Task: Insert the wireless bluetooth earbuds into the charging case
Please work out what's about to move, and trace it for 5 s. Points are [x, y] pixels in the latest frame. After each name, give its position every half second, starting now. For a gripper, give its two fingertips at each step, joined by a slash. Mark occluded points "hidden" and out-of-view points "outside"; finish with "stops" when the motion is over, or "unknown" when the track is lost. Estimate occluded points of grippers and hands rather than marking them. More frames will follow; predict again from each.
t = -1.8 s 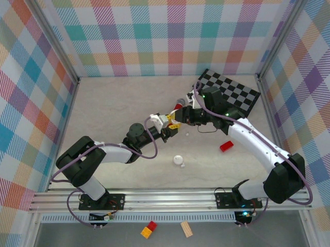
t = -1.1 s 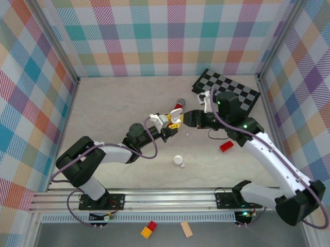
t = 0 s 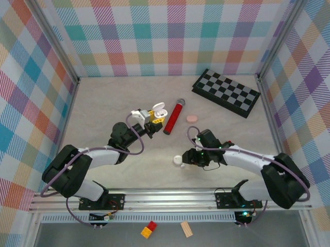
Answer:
white oval charging case: [160, 111] [156, 109] [155, 110] [155, 110] [155, 110] [149, 108] [143, 107] [139, 106] [140, 106] stops
robot's left gripper: [159, 113]/[163, 117] [155, 111]/[159, 115] [155, 112]/[159, 116] [155, 112]/[159, 116] [155, 112]/[159, 116] [155, 113]/[159, 117] [141, 108]/[146, 112] stops
robot's right gripper: [183, 161]/[189, 163] [179, 166]/[186, 167] [180, 166]/[186, 166] [177, 161]/[184, 161] [178, 165]/[185, 165] [180, 164]/[187, 163] [174, 167]/[180, 160] [181, 170]/[183, 162] [181, 169]/[183, 163] [181, 165]/[182, 161] [182, 160]/[184, 156]

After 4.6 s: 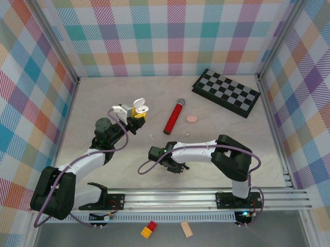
robot's right gripper: [181, 165]/[182, 160] [182, 160]/[184, 156] [182, 163]/[185, 157] [179, 162]/[183, 155] [173, 163]/[180, 158] [172, 162]/[181, 157] [175, 161]/[184, 158] [178, 166]/[187, 164] [176, 158]/[185, 156] [176, 160]/[183, 159] [178, 163]/[183, 163]

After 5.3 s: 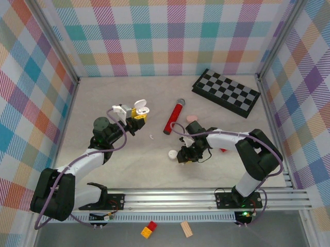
white oval charging case: [141, 108] [141, 108] [145, 110] [149, 111] [154, 113] [159, 114] stops
white earbud: [184, 163] [184, 163] hidden hidden hidden hidden hidden hidden hidden hidden [162, 116]
robot's left gripper: [141, 111]/[145, 114] [141, 111]/[145, 114] [143, 112]/[147, 116] [152, 116]/[156, 121] [157, 119]/[161, 124] [160, 117]/[163, 122] stops
robot's right gripper: [178, 163]/[183, 163] [180, 162]/[183, 162] [182, 156]/[185, 156] [178, 133]/[181, 132] [168, 115]/[170, 114] [164, 114]/[167, 113] [164, 114]/[167, 113] [163, 115]/[165, 114] [162, 115]/[165, 113] [162, 114]/[166, 113] [163, 114]/[170, 111]

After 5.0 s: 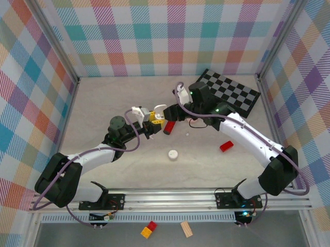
robot's left gripper: [161, 115]/[164, 120] [161, 115]/[164, 120] [161, 115]/[164, 119] [161, 114]/[164, 119] [160, 113]/[163, 118] [160, 113]/[163, 118] [160, 114]/[163, 119] [159, 113]/[162, 118] [159, 111]/[162, 116] [159, 110]/[162, 115] [156, 107]/[165, 121]
robot's right gripper: [163, 114]/[169, 111] [165, 116]/[173, 113] [165, 116]/[172, 113] [165, 114]/[171, 112] [168, 111]/[175, 108] [159, 99]/[167, 97] [160, 103]/[168, 101] [164, 108]/[172, 107] [160, 110]/[163, 114] [159, 109]/[160, 113] [160, 110]/[161, 112]

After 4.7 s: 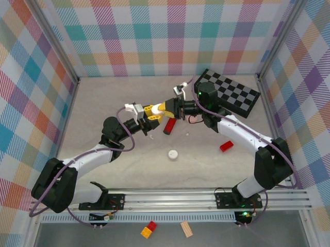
white oval charging case: [157, 110] [164, 112] [197, 125] [203, 133] [206, 133] stops
robot's left gripper: [159, 109]/[162, 115] [155, 108]/[165, 125] [161, 126]/[170, 141] [162, 128]/[172, 143] [163, 131]/[174, 144] [164, 139]/[181, 143] [166, 152]/[183, 158] [168, 153]/[181, 157] [167, 154]/[179, 159] [169, 155]/[177, 158] [168, 137]/[176, 136]
robot's right gripper: [159, 110]/[160, 112] [166, 111]/[167, 113] [198, 125]/[200, 128] [202, 131]/[205, 134] [207, 126]/[215, 132] [215, 124]/[225, 129] [217, 125]/[228, 129] [218, 126]/[229, 130] [218, 126]/[229, 130] [218, 127]/[228, 131] [210, 125]/[219, 128]

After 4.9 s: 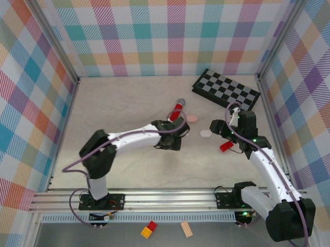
white round charging case: hidden hidden hidden hidden hidden hidden [188, 115] [186, 117] [184, 120] [182, 125] [181, 127]
robot's left gripper: [167, 145]/[175, 146] [180, 126]/[186, 122] [185, 123]/[190, 118] [187, 122]/[192, 117] [188, 121]/[192, 116] [177, 122]/[186, 111] [165, 110]/[179, 117] [170, 122]/[180, 136] [174, 125]/[182, 138] [180, 127]/[183, 138] [183, 128]/[184, 134]
robot's right gripper: [212, 125]/[222, 128] [200, 126]/[207, 128] [190, 128]/[198, 126] [188, 123]/[195, 120] [188, 120]/[191, 119] [189, 120]/[191, 119] [190, 116]/[192, 115] [189, 117]/[191, 115] [185, 124]/[186, 122] [185, 129]/[186, 128] [187, 129]/[187, 128]

